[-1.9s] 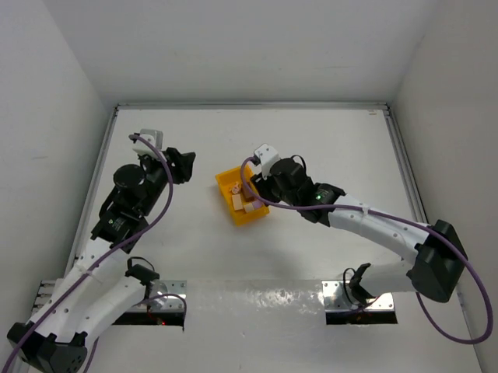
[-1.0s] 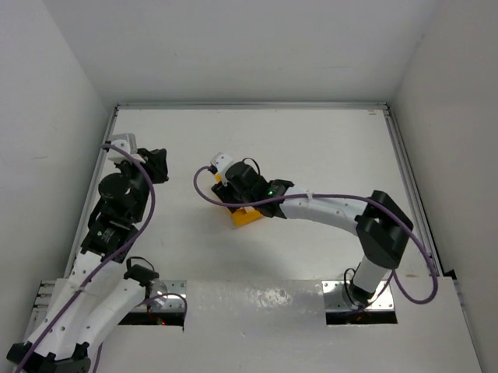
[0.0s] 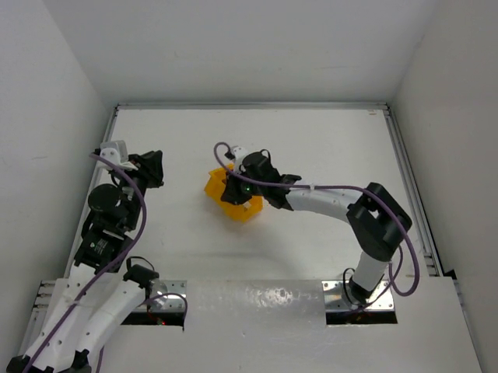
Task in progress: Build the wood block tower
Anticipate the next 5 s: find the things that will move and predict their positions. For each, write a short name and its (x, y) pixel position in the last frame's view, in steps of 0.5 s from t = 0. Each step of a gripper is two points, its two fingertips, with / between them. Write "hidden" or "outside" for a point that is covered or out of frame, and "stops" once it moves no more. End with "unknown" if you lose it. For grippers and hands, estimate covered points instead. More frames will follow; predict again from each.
yellow plastic bin: (233, 193) (231, 192) (232, 200) (234, 192) (234, 193) (229, 195) (224, 196) (224, 196) (222, 195) (222, 184) (230, 166)
small natural wood cube: (247, 205) hidden hidden hidden hidden hidden hidden (267, 200) stops
robot's left gripper: (157, 150)/(160, 150) (159, 150)/(162, 150) (159, 150)/(162, 150) (161, 151)/(163, 150) (166, 152)/(168, 151) (166, 152)/(169, 152) (166, 152)/(170, 152) (165, 153)/(174, 152) (164, 153)/(179, 153) stops
robot's right gripper: (223, 196)/(224, 196) (228, 187)/(229, 187) (232, 189)/(232, 190) (233, 179)/(233, 179) (232, 182)/(232, 183) (226, 181)/(226, 182) (222, 187)/(222, 188) (225, 188)/(225, 188) (218, 184)/(219, 185) (222, 177)/(222, 178) (219, 167)/(219, 168)

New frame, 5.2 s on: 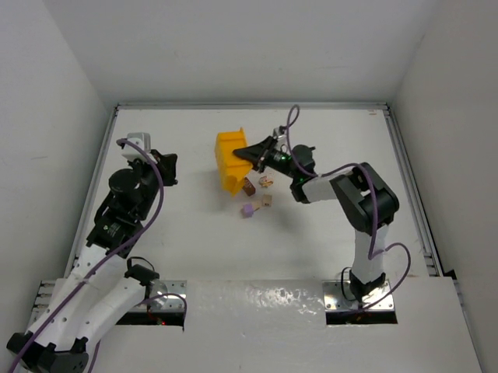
yellow plastic bin: (233, 161) (308, 139) (345, 157) (350, 157) stops
robot's right gripper: (235, 151)/(235, 152) (300, 133)/(301, 134) (334, 158)/(335, 158) (328, 158)/(349, 157) (272, 179)/(272, 179) (233, 205)/(252, 190) (241, 213)/(260, 199) (245, 210)/(259, 203) (249, 211)/(267, 209) (241, 210)/(265, 207) (247, 222)/(268, 213)

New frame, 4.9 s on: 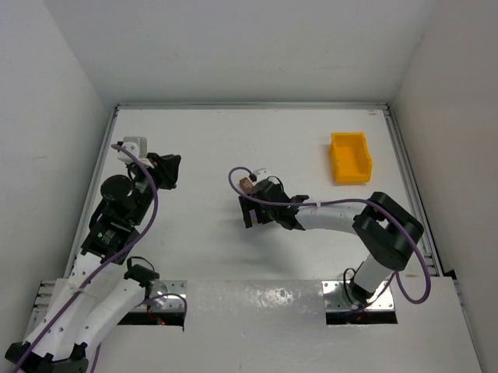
robot's right gripper: (246, 218)/(269, 210) (257, 223)/(261, 219) (254, 222)/(254, 222) (241, 214)/(241, 214) (238, 211)/(241, 209) (249, 212)/(259, 206) (243, 204)/(258, 196) (244, 206)/(254, 201) (245, 209)/(254, 202) (243, 206)/(255, 196) (247, 204)/(253, 198)

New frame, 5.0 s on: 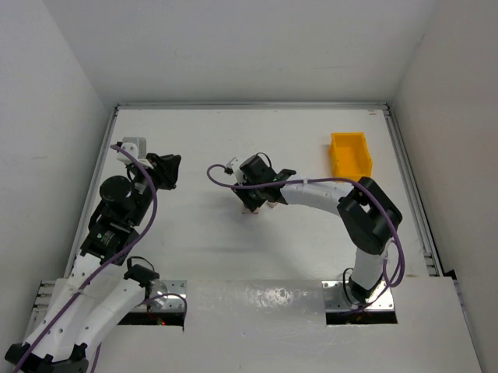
robot's right gripper: (247, 204)/(253, 198) (248, 209)/(255, 199) (245, 205)/(256, 191) (250, 209)/(260, 197) (254, 207)/(264, 195) (251, 202)/(257, 196) (248, 187)/(248, 187) (246, 191)/(246, 191) (247, 196)/(247, 196) (249, 198)/(249, 198) (247, 185)/(247, 185)

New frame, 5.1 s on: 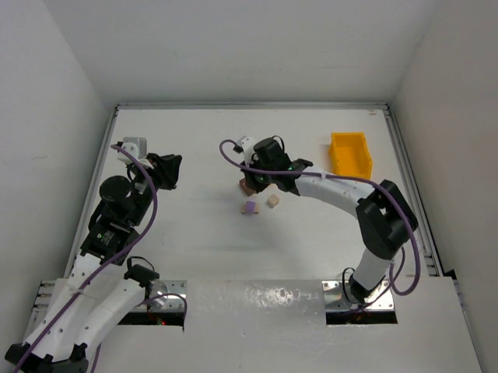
robot's right gripper: (246, 185)/(246, 185) (244, 213)/(244, 213) (248, 216)/(248, 216) (252, 216)/(252, 216) (254, 214)/(254, 214) (255, 213)/(255, 213) (256, 212)/(256, 212) (270, 202)/(270, 202) (272, 198)/(282, 192) (270, 199)/(278, 194) (271, 200)/(276, 197)

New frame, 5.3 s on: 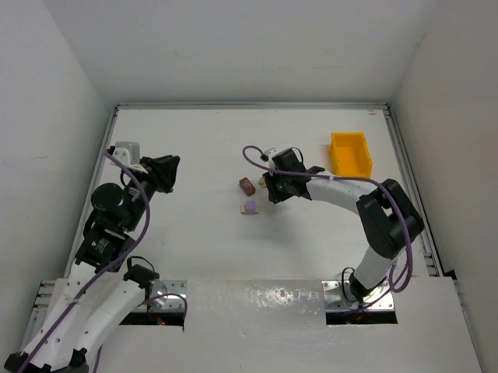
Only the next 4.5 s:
robot's left gripper: (175, 155)/(177, 155) (170, 170)/(173, 171) (152, 182)/(156, 183) (137, 185)/(142, 184) stops
robot's right gripper: (272, 197)/(277, 194) (263, 195)/(269, 193) (247, 194)/(254, 193) (249, 197)/(255, 197) stops

